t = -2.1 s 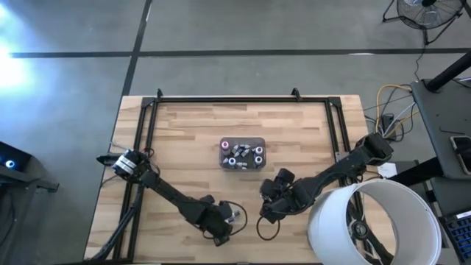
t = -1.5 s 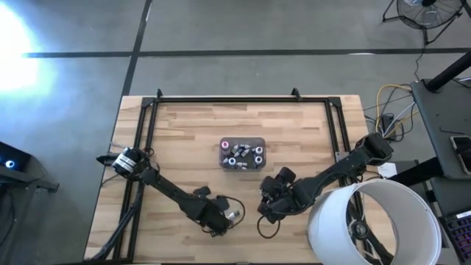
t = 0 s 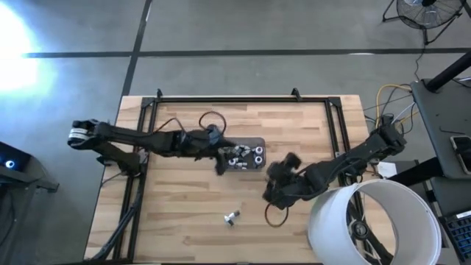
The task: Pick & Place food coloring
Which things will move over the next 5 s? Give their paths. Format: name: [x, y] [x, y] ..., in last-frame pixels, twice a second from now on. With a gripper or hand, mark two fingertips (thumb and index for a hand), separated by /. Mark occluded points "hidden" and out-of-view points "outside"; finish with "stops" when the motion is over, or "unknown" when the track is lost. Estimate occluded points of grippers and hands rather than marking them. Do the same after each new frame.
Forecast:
small food coloring bottle: [234, 215] hidden hidden hidden hidden hidden hidden hidden [247, 151] stops
robot's left gripper: [236, 144]/[238, 153] [206, 186]/[208, 195] [195, 192]/[199, 199] [196, 192]/[199, 199] [195, 191]/[198, 199] [194, 190]/[198, 198] [197, 188]/[201, 195] [209, 199]/[210, 208] [221, 216]/[222, 225] [223, 214]/[224, 220] [225, 215]/[225, 218]
robot's right gripper: [266, 176]/[272, 167] [249, 209]/[246, 198] [233, 224]/[229, 213] [232, 221]/[228, 211] [233, 215]/[231, 209] [226, 192]/[226, 189] [243, 152]/[245, 148] [248, 168]/[251, 156] [261, 184]/[265, 172] stops

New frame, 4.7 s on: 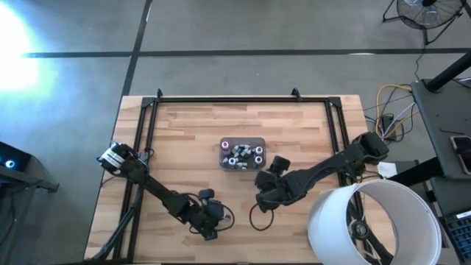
small food coloring bottle: [225, 218] [228, 212] [230, 167] [238, 158] [241, 159] stops
robot's left gripper: [223, 213]/[224, 218] [225, 213]/[225, 215] [233, 165]/[233, 166] [231, 149]/[235, 156] [202, 164]/[205, 171] [185, 168]/[184, 176] [177, 165]/[172, 173] [185, 168]/[181, 176] [188, 171]/[185, 178] [186, 150]/[185, 156] [185, 144]/[185, 150]
robot's right gripper: [262, 182]/[267, 170] [264, 181]/[269, 169] [274, 167]/[281, 158] [275, 168]/[282, 159] [286, 156]/[293, 147] [306, 144]/[312, 137] [307, 148]/[307, 139] [308, 152]/[307, 144] [307, 152]/[306, 144] [300, 154]/[300, 147] [301, 135]/[304, 130]

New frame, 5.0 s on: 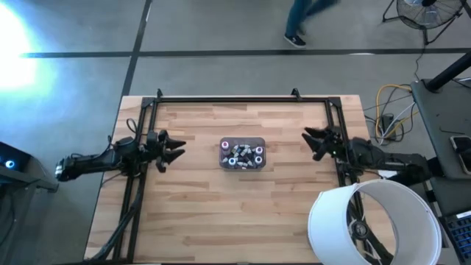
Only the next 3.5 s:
passerby's hand: outside [387, 22]/[382, 23] [400, 38]/[394, 38] outside outside outside outside outside
robot's left gripper: [185, 144]/[185, 150] [187, 145]/[187, 151] [187, 145]/[187, 151] [187, 145]/[187, 151] [187, 145]/[187, 151] [188, 153]/[187, 162] stops
robot's right gripper: [301, 135]/[304, 130] [303, 131]/[306, 127] [300, 144]/[301, 135] [298, 155]/[298, 144] stops

